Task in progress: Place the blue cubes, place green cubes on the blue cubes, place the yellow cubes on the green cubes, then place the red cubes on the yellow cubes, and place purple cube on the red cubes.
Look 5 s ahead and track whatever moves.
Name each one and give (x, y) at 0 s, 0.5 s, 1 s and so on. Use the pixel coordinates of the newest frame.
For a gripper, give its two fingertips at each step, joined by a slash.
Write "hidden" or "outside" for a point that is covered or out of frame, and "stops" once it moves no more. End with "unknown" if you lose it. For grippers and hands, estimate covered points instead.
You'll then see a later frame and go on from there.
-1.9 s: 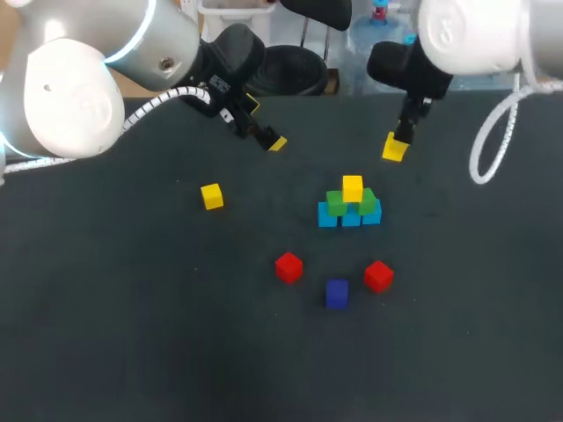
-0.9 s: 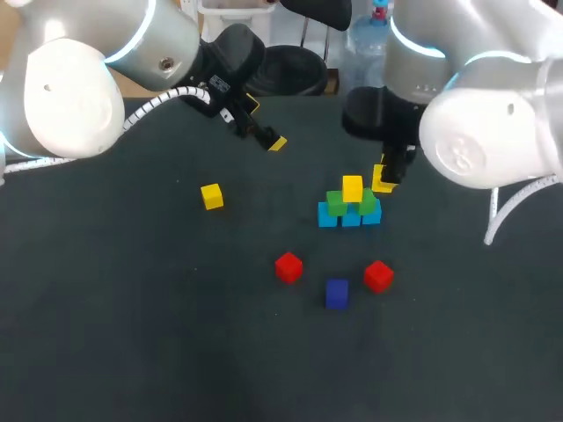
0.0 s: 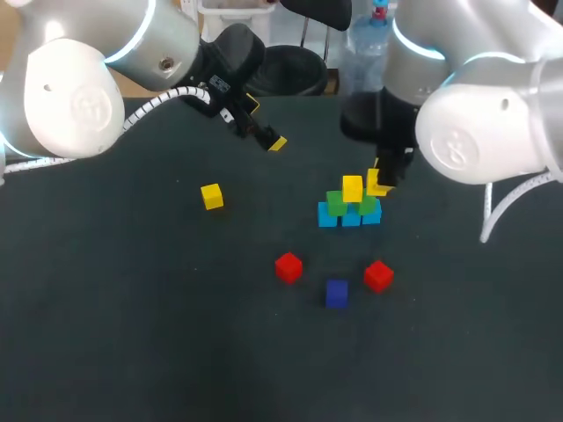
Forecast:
robot's right gripper: (382, 187)/(382, 173) (379, 190)/(378, 176) (377, 190)/(376, 176) (378, 191)/(377, 177) (377, 192)/(376, 178) (377, 195)/(376, 181) (378, 196)/(377, 179) (379, 200)/(377, 173) (378, 196)/(377, 177) stops

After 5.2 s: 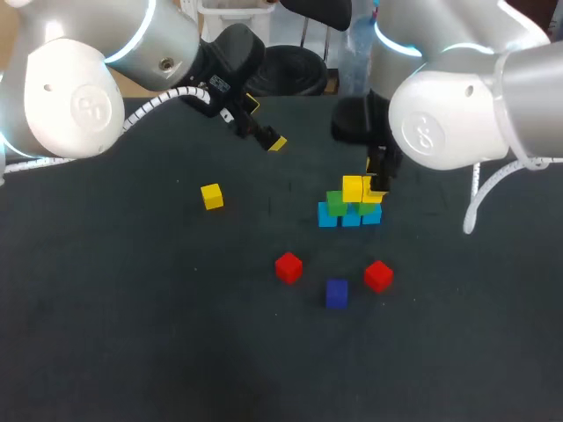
yellow cube: (212, 196) (212, 196) (212, 196) (212, 196) (212, 196) (212, 196) (212, 196) (213, 197) (214, 198) (255, 180) (301, 165)
robot's left gripper: (254, 108)/(279, 142) (254, 108)/(279, 142) (242, 112)/(267, 147) (215, 103)/(238, 140) (199, 113)/(226, 149) (188, 140)/(210, 178) (205, 162)/(219, 197) (204, 179)/(213, 207) (214, 191)/(217, 202) (261, 163)/(260, 174) (305, 157)/(307, 168)
robot's right gripper: (376, 194)/(374, 174) (388, 155)/(395, 120) (422, 117)/(442, 86) (438, 90)/(469, 62) (472, 75)/(508, 47) (476, 74)/(513, 47) stops

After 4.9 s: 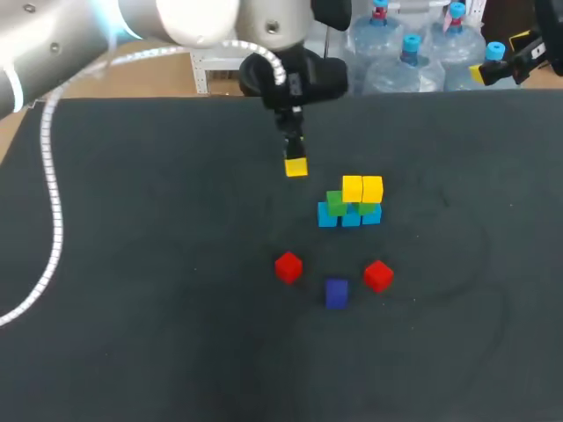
yellow cube: (296, 164) (322, 173) (329, 183) (326, 184) (328, 186) (330, 188) (331, 189) stops
robot's left gripper: (298, 155)/(299, 166) (323, 165)/(326, 177) (331, 174)/(332, 187) (329, 174)/(330, 187) (329, 178)/(330, 191) (332, 180)/(332, 193) (334, 181)/(334, 194) (334, 183)/(334, 196) (335, 182)/(335, 195) (335, 183)/(336, 196) (335, 172)/(336, 209)

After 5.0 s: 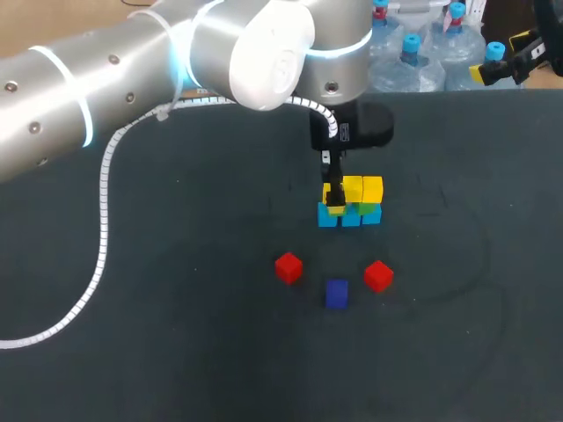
robot's left gripper: (335, 172)/(336, 209) (335, 180)/(335, 198) (336, 182)/(336, 198) (336, 184)/(336, 196) (337, 174)/(339, 203) (318, 138)/(331, 175) (280, 170)/(310, 210) (277, 212)/(316, 251) (279, 227)/(313, 263) (274, 249)/(303, 277) (279, 257)/(291, 270)

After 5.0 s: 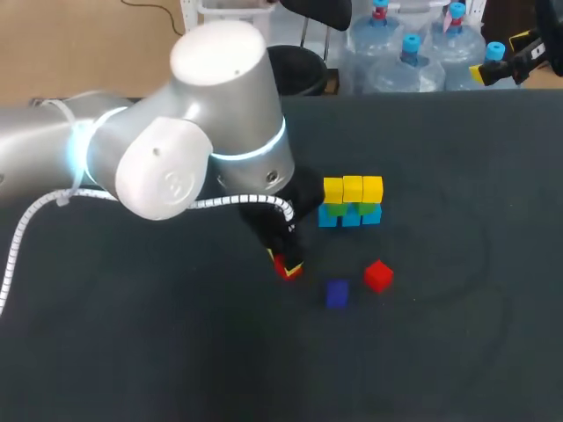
red cube: (288, 265) (295, 228) (311, 166) (326, 167) (341, 167) (352, 169) (346, 176) stops
robot's left gripper: (279, 257)/(291, 270) (289, 219)/(295, 232) (306, 153)/(310, 169) (338, 151)/(338, 167) (349, 153)/(349, 166) (348, 161)/(350, 174) (343, 167)/(344, 180) stops

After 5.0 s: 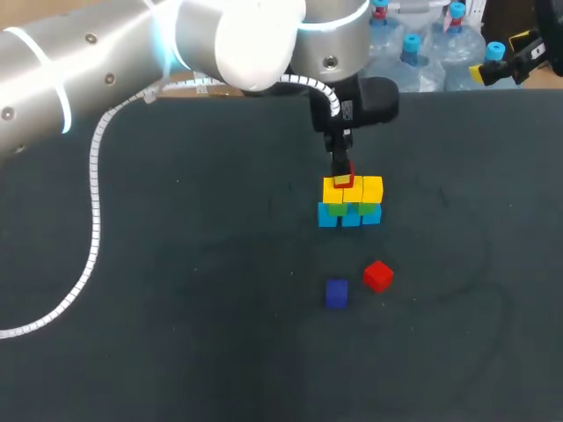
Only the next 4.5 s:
robot's left gripper: (341, 166)/(342, 179) (343, 166)/(344, 179) (343, 167)/(345, 180) (342, 164)/(345, 182) (343, 165)/(345, 179) (346, 135)/(353, 172) (308, 68)/(327, 111) (241, 28)/(278, 75) (221, 35)/(262, 84) (219, 36)/(261, 85)
robot's right gripper: (475, 74)/(514, 46) (475, 74)/(514, 46) (475, 74)/(514, 46) (475, 74)/(514, 46) (475, 74)/(514, 46) (475, 74)/(514, 46) (475, 74)/(514, 46) (475, 74)/(514, 46) (475, 74)/(514, 46) (441, 116)/(472, 80)

